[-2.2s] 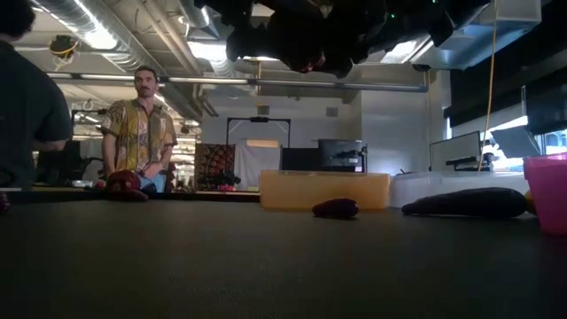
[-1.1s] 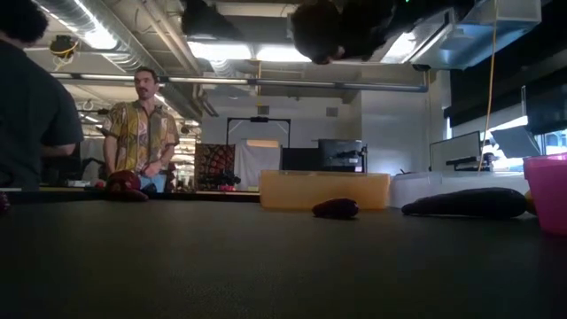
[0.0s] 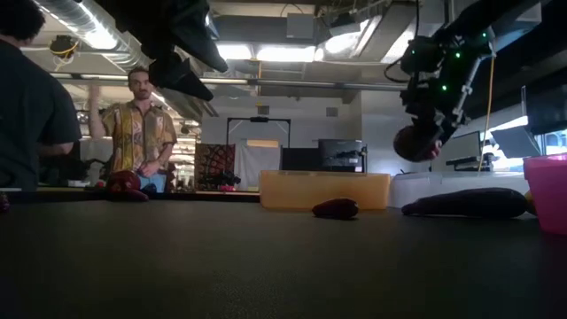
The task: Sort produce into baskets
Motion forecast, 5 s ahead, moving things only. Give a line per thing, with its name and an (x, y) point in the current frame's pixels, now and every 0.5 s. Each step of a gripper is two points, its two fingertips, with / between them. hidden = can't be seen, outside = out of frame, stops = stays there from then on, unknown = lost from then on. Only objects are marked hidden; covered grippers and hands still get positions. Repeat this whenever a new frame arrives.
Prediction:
dark red apple: (416, 144) (371, 98) (330, 55) (310, 31) (297, 34) (284, 75) (273, 156) (274, 178) (275, 182) stops
left gripper: (227, 70)/(213, 98) (251, 51)/(237, 85) (278, 30)/(265, 68) (307, 12)/(294, 47) (308, 22)/(293, 47) (298, 68)/(283, 83) (286, 155)/(273, 157) (288, 175)/(274, 175) stops
right gripper: (408, 149)/(423, 155) (362, 96)/(375, 112) (320, 45)/(330, 72) (301, 18)/(309, 52) (305, 19)/(311, 54) (320, 32)/(320, 62) (325, 53)/(325, 75) (325, 56)/(325, 76) (324, 56)/(325, 76) (328, 62)/(327, 81) (299, 123)/(303, 130)

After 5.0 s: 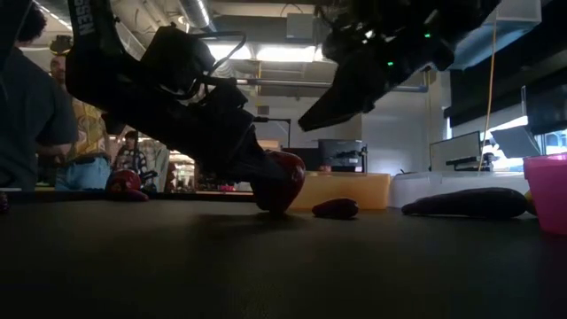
dark red apple: (278, 182) (278, 183) (277, 182) (281, 171) (318, 135) (381, 116) (405, 144) (413, 175) (415, 183) stops
left gripper: (289, 179)/(275, 179) (289, 179)/(275, 179) (287, 179)/(271, 180) (273, 177)/(257, 181) (251, 174)/(238, 182) stops
right gripper: (299, 123)/(303, 130) (280, 154)/(284, 158) (278, 161)/(284, 163) (283, 154)/(290, 156) (322, 118)/(327, 121) (381, 100)/(386, 103) (398, 132)/(404, 134) (404, 167)/(412, 169) (405, 176)/(414, 178) (401, 175)/(419, 176) (410, 131)/(419, 142)

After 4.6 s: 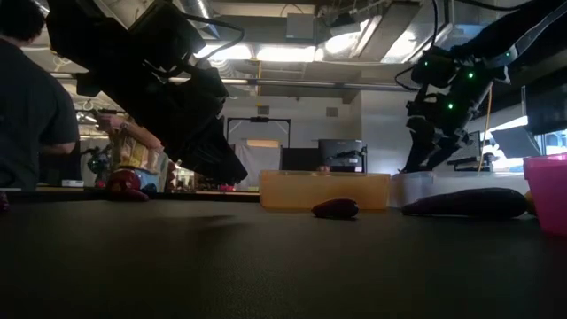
long purple eggplant: (468, 204) (468, 204) (468, 204) (468, 204) (468, 204) (468, 204) (468, 204) (471, 204) (448, 183) (471, 129) hidden
right gripper: (400, 175)/(420, 175) (412, 120)/(419, 134) (425, 105)/(430, 119) (440, 148)/(460, 144) (437, 168)/(458, 173) (455, 182)/(478, 192) (454, 195)/(479, 206) (457, 207)/(470, 214) (438, 187)/(447, 192) (459, 131)/(472, 135) outside

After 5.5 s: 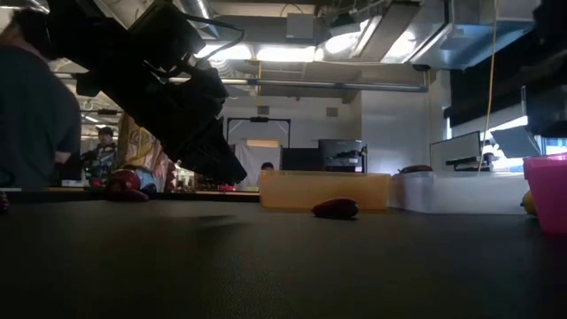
right gripper: outside outside outside outside outside (497, 102)/(535, 104) (524, 123)/(550, 141) (543, 143)/(564, 156) (556, 159)/(565, 170) (552, 180)/(565, 191) (542, 179)/(557, 189)

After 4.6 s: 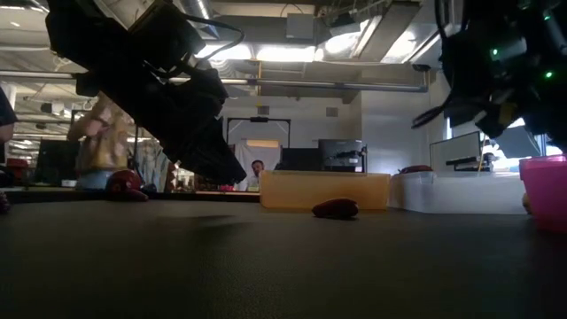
yellow-red apple: hidden hidden (528, 175) (514, 191) (514, 191) (513, 192) (501, 189) (455, 181) (381, 172) (338, 175) (325, 182)
small yellow pear: (541, 202) (533, 202) (524, 202) hidden hidden hidden hidden (536, 200) stops
left gripper: (246, 176)/(235, 184) (247, 174)/(235, 182) (248, 171)/(235, 180) (245, 150)/(230, 161) (244, 150)/(230, 161) (244, 150)/(229, 161) (244, 150)/(229, 161) (244, 150)/(229, 161) (246, 146)/(232, 158) stops
right gripper: (551, 184)/(565, 195) (540, 178)/(555, 187) (528, 172)/(544, 179) (475, 158)/(483, 160) (499, 169)/(519, 175) (510, 182)/(536, 190) (498, 191)/(517, 198) (454, 183)/(463, 190) (378, 172)/(386, 176) (330, 181)/(339, 181) (315, 192)/(326, 190)

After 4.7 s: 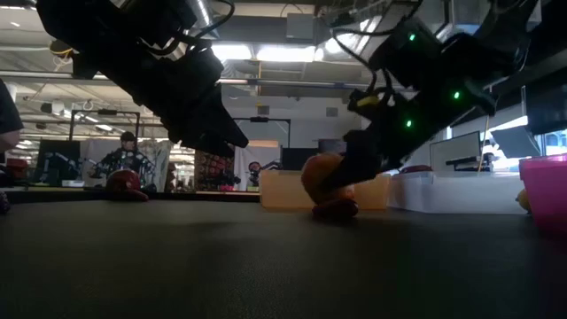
yellow-red apple: (329, 181) (322, 183) (316, 184) (316, 184) (316, 184) (316, 184) (316, 184) (316, 184) (316, 184) (319, 178) (323, 169)
right gripper: (317, 189)/(328, 188) (314, 194)/(325, 191) (314, 197)/(326, 193) (319, 185)/(337, 183) (313, 145)/(336, 147) (305, 130)/(331, 133) (299, 138)/(327, 141) (296, 151)/(326, 154) (293, 163)/(325, 166) (294, 167)/(326, 168) (297, 164)/(330, 163)

